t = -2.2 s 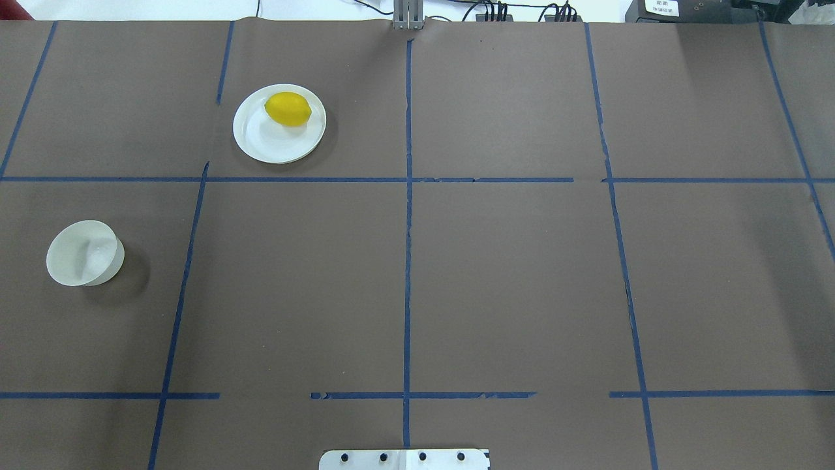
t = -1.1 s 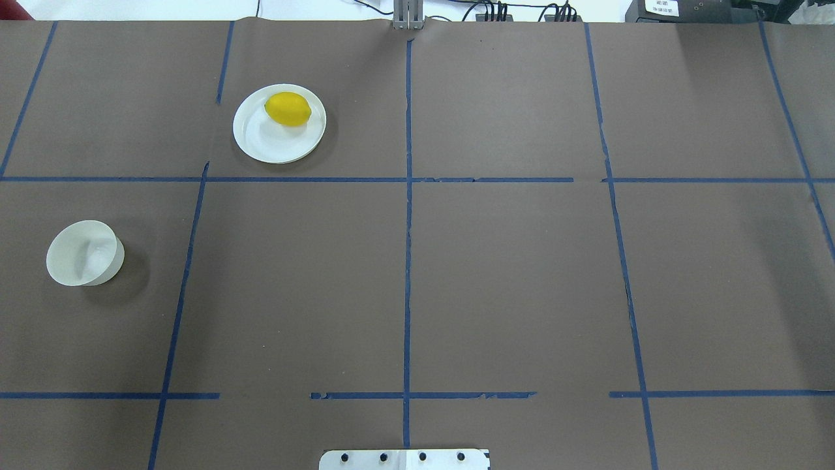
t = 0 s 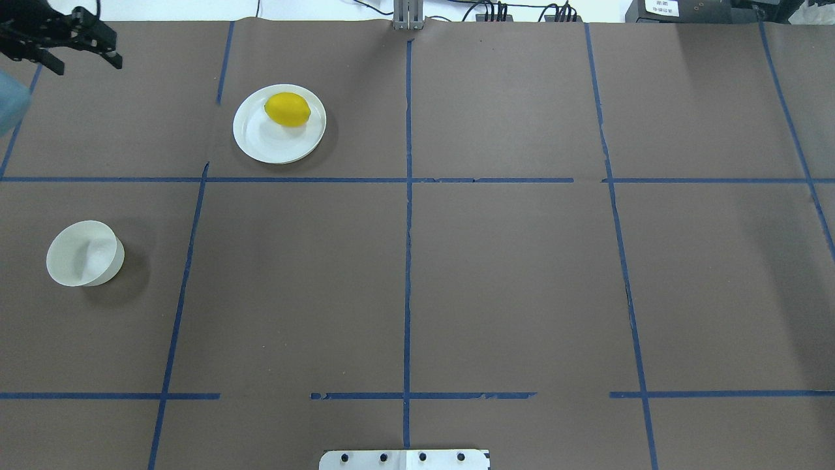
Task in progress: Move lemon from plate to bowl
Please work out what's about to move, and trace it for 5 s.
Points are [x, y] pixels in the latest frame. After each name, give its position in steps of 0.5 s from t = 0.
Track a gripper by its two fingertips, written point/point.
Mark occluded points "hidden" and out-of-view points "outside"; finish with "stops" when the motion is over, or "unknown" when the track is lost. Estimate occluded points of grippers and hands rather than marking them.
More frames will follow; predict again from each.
yellow lemon: [288, 108] [288, 108] [288, 108] [288, 108] [288, 108] [288, 108] [289, 108] [292, 110] [288, 102] [260, 76] [189, 73]
robot's left gripper: [63, 68]/[117, 64] [167, 49]/[219, 40] [228, 57]/[273, 41] [243, 84]/[278, 55] [259, 102]/[287, 69] [265, 112]/[291, 79] [273, 114]/[298, 81] [278, 127]/[303, 95] [286, 127]/[304, 104] [258, 89]/[283, 66] [180, 81]/[218, 67]

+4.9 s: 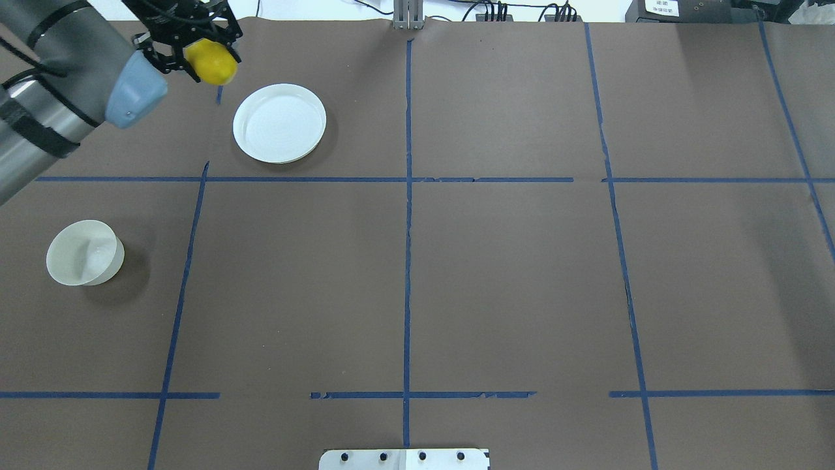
yellow lemon: [210, 61] [95, 126] [19, 178] [29, 206] [50, 226] [64, 239] [78, 252] [86, 259] stops
robot's left gripper: [199, 78]/[235, 61] [68, 122]/[115, 123] outside/[42, 191] [17, 211]/[56, 214] [41, 236]/[78, 239] [54, 251]/[90, 254] [52, 252]/[99, 258] outside/[12, 208] outside outside outside

